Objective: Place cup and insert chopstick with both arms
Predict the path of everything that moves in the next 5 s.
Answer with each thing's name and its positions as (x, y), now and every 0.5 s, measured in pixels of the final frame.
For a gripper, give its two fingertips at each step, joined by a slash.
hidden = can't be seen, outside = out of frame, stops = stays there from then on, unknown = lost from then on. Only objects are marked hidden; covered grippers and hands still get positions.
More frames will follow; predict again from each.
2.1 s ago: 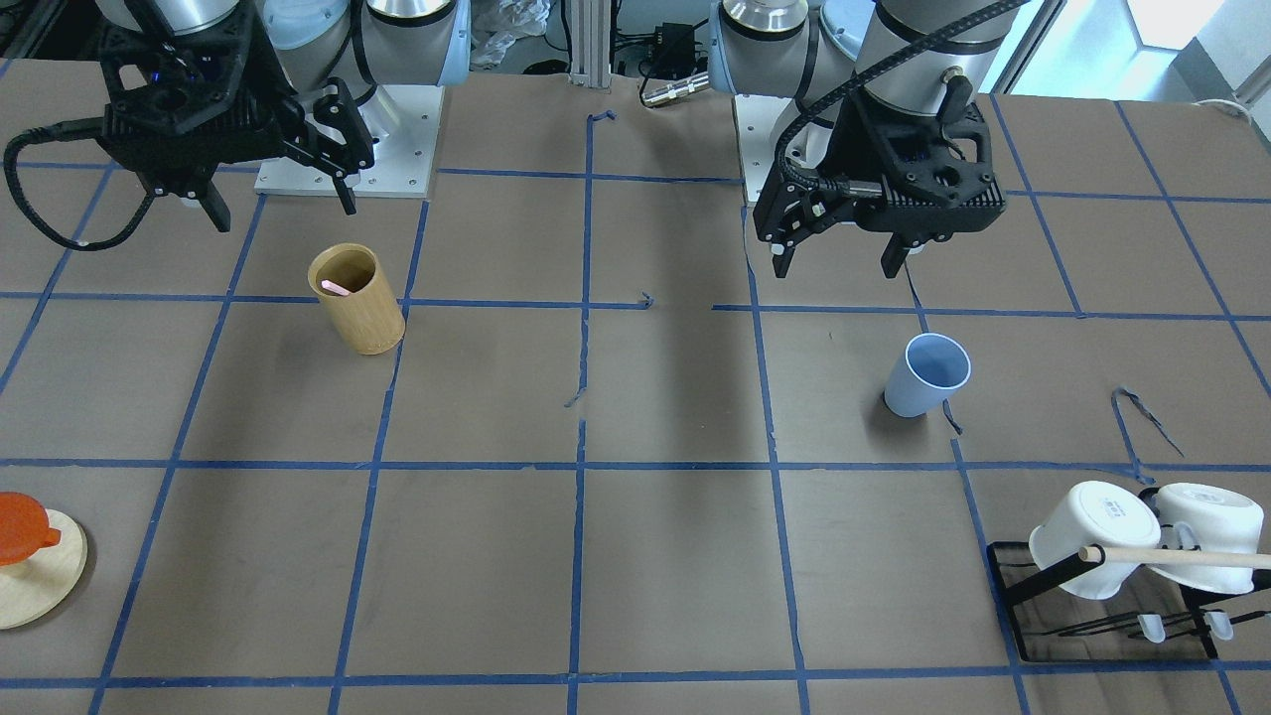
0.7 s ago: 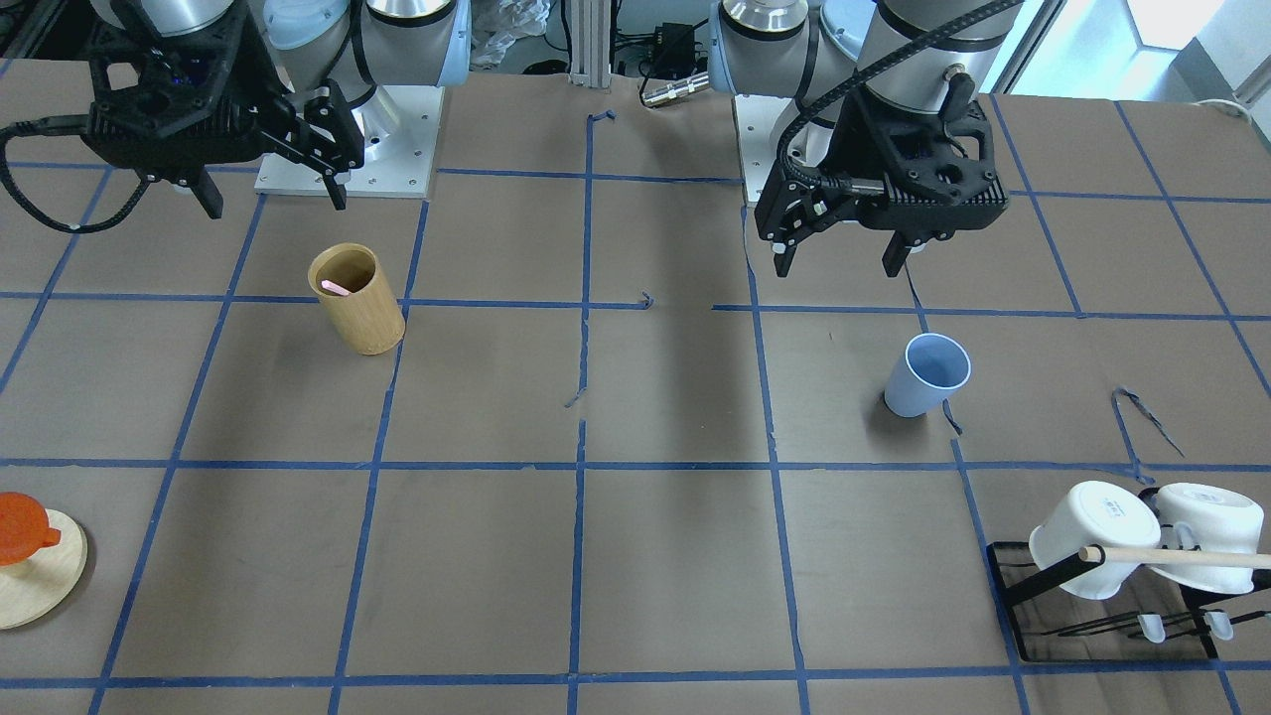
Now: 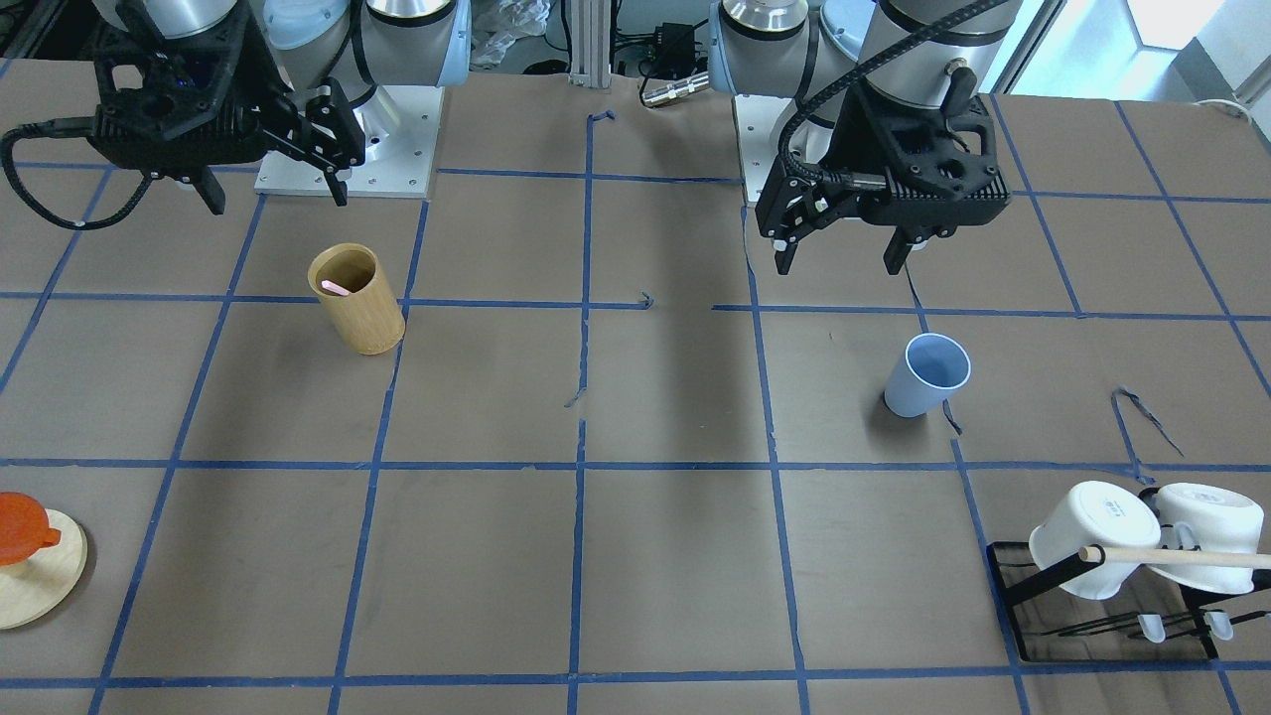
light blue cup: (925, 375) (925, 375) (925, 375) (925, 375) (925, 375) (925, 375) (925, 378) (902, 397) (810, 420) (681, 442) (634, 444)
robot's left gripper: (883, 267)/(785, 269) (884, 267)/(785, 268) (898, 277)/(802, 281) (925, 324)/(844, 329) (929, 354)/(859, 357) (924, 359)/(869, 361) (905, 366)/(895, 366) (897, 382)/(893, 382) (809, 419)/(805, 420) (663, 429)/(658, 431) (579, 436)/(575, 438)
robot's right gripper: (339, 200)/(228, 207) (339, 198)/(227, 205) (324, 209)/(213, 214) (359, 254)/(264, 262) (379, 276)/(295, 284) (374, 280)/(307, 287) (352, 286)/(296, 292) (363, 285)/(310, 292) (351, 292)/(322, 295) (345, 293)/(328, 295) (337, 291)/(329, 292)

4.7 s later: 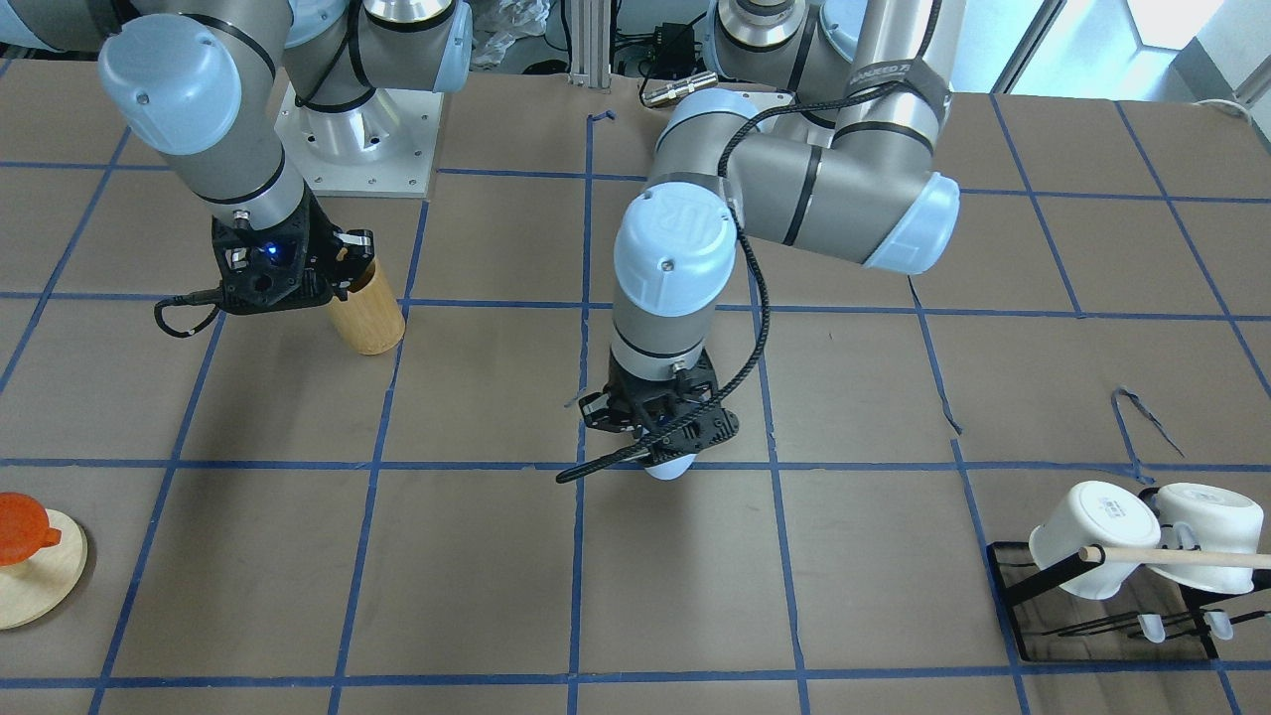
light blue cup: (667, 443) (620, 445) (576, 447) stops
pink chopstick: hidden hidden (344, 262) (344, 287) (345, 312) (397, 338) (481, 365) (564, 392) (569, 411) (568, 421) (575, 447)
robot's left gripper: (625, 429)/(621, 430) (573, 440)/(569, 441) (562, 441)/(558, 442) (596, 442)/(546, 454) (768, 377)/(678, 379) (902, 263)/(804, 262) (914, 268)/(817, 271) stops
robot's right gripper: (341, 292)/(329, 294) (336, 288)/(327, 289) (310, 242)/(301, 243) (282, 220)/(272, 222) (281, 257)/(270, 258) (435, 338)/(424, 340) (569, 348)/(558, 350) (578, 371)/(568, 373) (572, 391)/(563, 393) (572, 399)/(563, 401) (599, 385)/(522, 400)

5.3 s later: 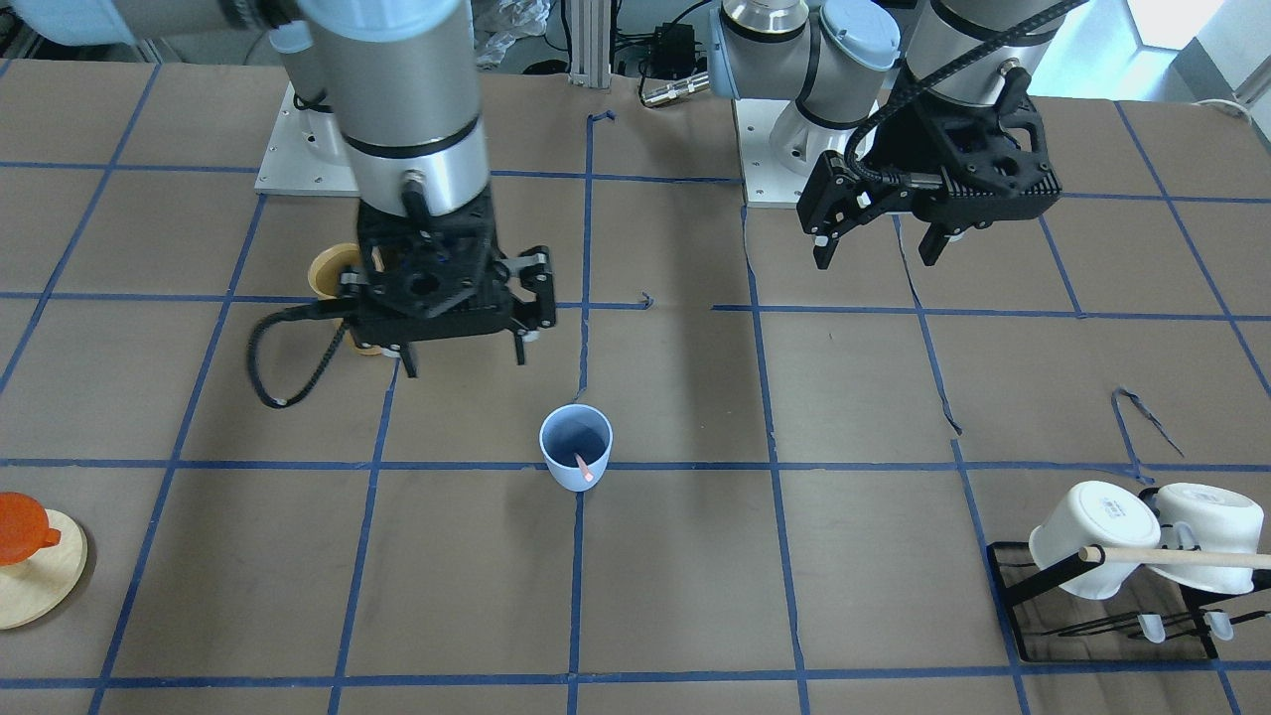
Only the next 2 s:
robot's right gripper: (521, 356)/(424, 368) (398, 231)/(301, 237) (375, 215)/(267, 222) (372, 229)/(263, 239) (368, 240)/(256, 250)

